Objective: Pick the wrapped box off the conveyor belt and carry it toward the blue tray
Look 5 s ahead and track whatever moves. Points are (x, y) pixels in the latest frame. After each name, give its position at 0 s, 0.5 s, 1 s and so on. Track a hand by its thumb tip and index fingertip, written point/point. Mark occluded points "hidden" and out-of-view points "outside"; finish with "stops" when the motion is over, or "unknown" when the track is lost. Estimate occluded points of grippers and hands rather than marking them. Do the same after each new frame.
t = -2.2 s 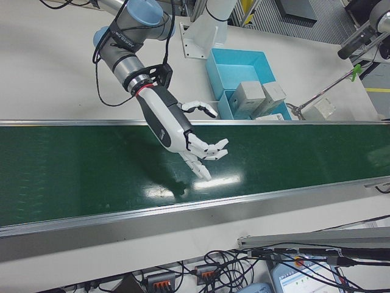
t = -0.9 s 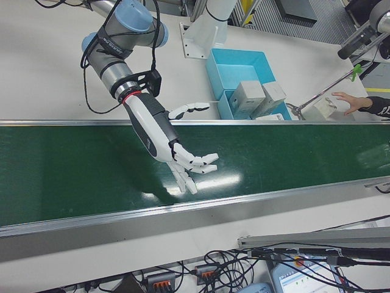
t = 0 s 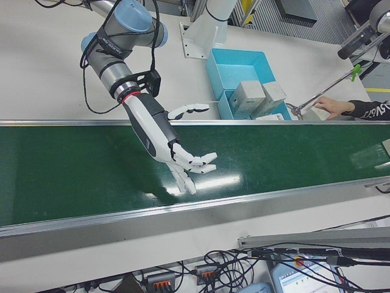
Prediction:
plastic-wrapped white box: (389, 146) (388, 146) (388, 146) (387, 146) (385, 146) (382, 145) (380, 145) (376, 144) (372, 144) (368, 144) (364, 144)
plastic-wrapped white box: (316, 114) (334, 112) (352, 111) (370, 109) (369, 106) (367, 103) (364, 100) (365, 98) (365, 96) (368, 100) (371, 106)
white five-fingered robot hand: (209, 107)/(216, 154) (209, 108)/(216, 155) (208, 109)/(215, 156) (208, 110)/(215, 156) (206, 112)/(213, 157) (205, 114)/(211, 159) (203, 116)/(209, 160) (200, 115)/(205, 161) (196, 114)/(200, 162) (199, 110)/(204, 157) (204, 106)/(209, 150)
human hand: (326, 119)/(314, 106) (339, 114)/(333, 104) (351, 109)/(352, 102) (364, 104)/(370, 101) outside outside outside outside (356, 109)/(353, 104) (358, 111)/(355, 105) (360, 115)/(357, 107)

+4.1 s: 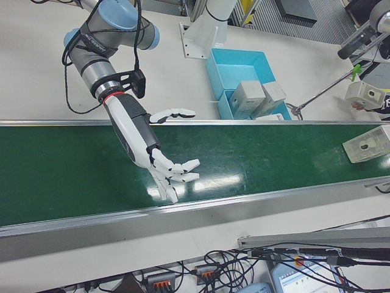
plastic-wrapped white box: (372, 144) (367, 144) (363, 144) (358, 145) (353, 145) (349, 145) (345, 145) (337, 145) (329, 145) (322, 146) (315, 146)
plastic-wrapped white box: (366, 96) (369, 101) (372, 106) (375, 111) hidden hidden hidden hidden hidden hidden hidden
white five-fingered robot hand: (195, 114)/(199, 162) (200, 109)/(205, 155) (204, 105)/(210, 149) (208, 101)/(214, 144) (207, 103)/(212, 146) (206, 104)/(211, 148) (210, 99)/(215, 148) (216, 105)/(222, 151) (222, 115)/(229, 154) stops
human hand: (356, 109)/(353, 104) (359, 112)/(355, 106) (361, 115)/(358, 107) (363, 118)/(360, 108) outside outside outside outside outside outside outside

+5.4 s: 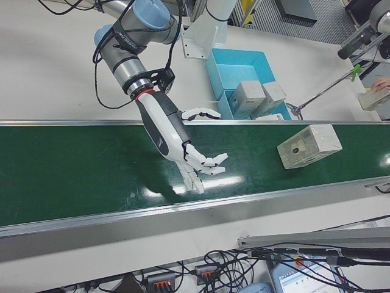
plastic-wrapped white box: (310, 146) (302, 146) (295, 147) (287, 147) (279, 147) (272, 147) (265, 148) (255, 148) (246, 148) (244, 147) (242, 146)
plastic-wrapped white box: (375, 98) (379, 111) (383, 121) (383, 121) (382, 117) (379, 109) (376, 101) (377, 102) (379, 105) (379, 111) (378, 116)
white five-fingered robot hand: (220, 117)/(227, 155) (220, 116)/(226, 155) (219, 116)/(226, 155) (220, 118)/(228, 155) (221, 119)/(229, 155) (223, 119)/(230, 156) (225, 120)/(231, 157) (227, 121)/(234, 161) (230, 123)/(238, 164) (231, 124)/(244, 164) (233, 124)/(251, 164)
human hand: (377, 91)/(371, 88) outside outside outside outside outside (383, 96)/(379, 93) (384, 102)/(382, 98) (385, 109)/(386, 103) (384, 113)/(382, 106) (383, 116)/(378, 109)

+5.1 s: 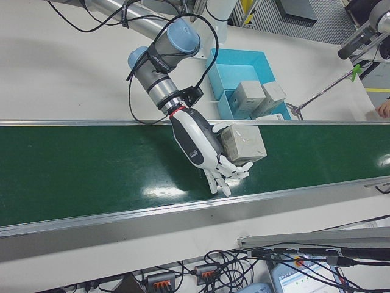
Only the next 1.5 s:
plastic-wrapped white box: (242, 145) (254, 122) (267, 99) (281, 83)
white five-fingered robot hand: (233, 125)/(252, 164) (248, 97)/(264, 141) (263, 70)/(276, 119) (274, 60)/(289, 98)

